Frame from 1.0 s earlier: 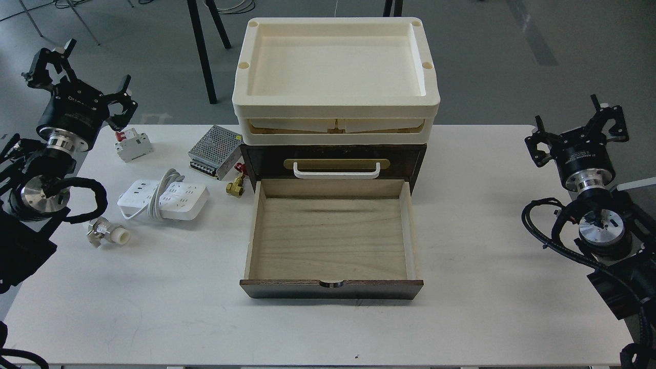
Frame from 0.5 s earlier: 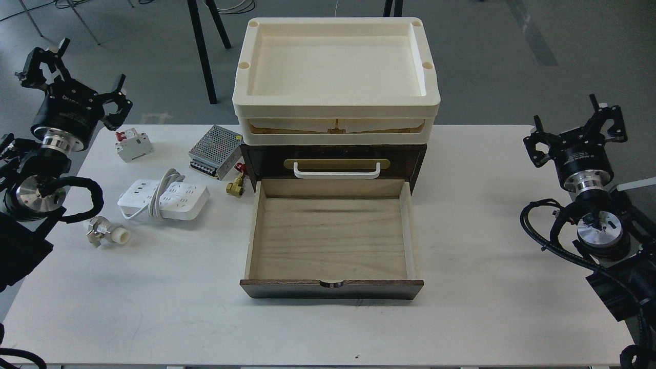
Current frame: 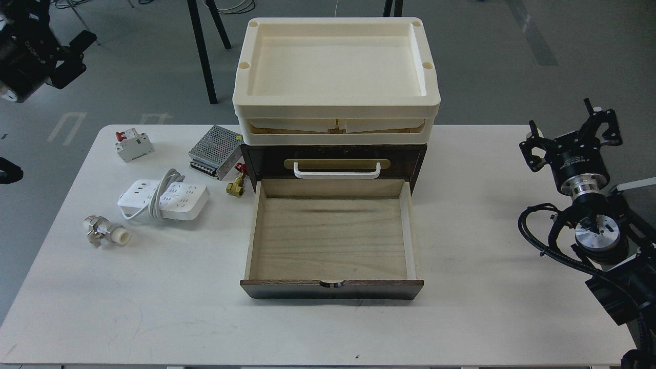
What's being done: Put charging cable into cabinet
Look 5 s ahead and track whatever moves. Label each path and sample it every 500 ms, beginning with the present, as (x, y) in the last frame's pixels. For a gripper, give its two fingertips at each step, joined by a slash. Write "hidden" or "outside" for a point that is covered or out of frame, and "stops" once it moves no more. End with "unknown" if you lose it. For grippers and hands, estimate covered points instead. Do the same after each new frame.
white power strip with coiled cable: (164, 199) (164, 199) (164, 199) (165, 198) (169, 193) (229, 188) (304, 195) (354, 219) (321, 224) (311, 234) (313, 240)
robot's left gripper: outside/(90, 44) (173, 121)/(141, 118) (172, 180)/(144, 161) (162, 184)/(150, 179) (161, 184)/(159, 183) (81, 72)/(80, 71) outside (334, 194)/(333, 192) (308, 214)/(307, 212) (310, 217)/(288, 188) (359, 34)/(344, 59)

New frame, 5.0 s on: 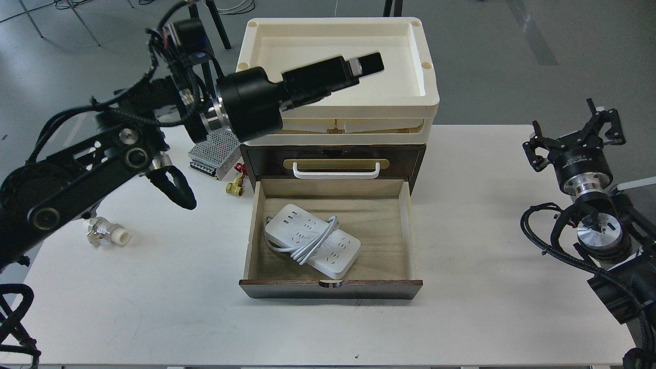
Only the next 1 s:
robot's left gripper: (360, 40)/(345, 63) outside (74, 23)/(133, 54)

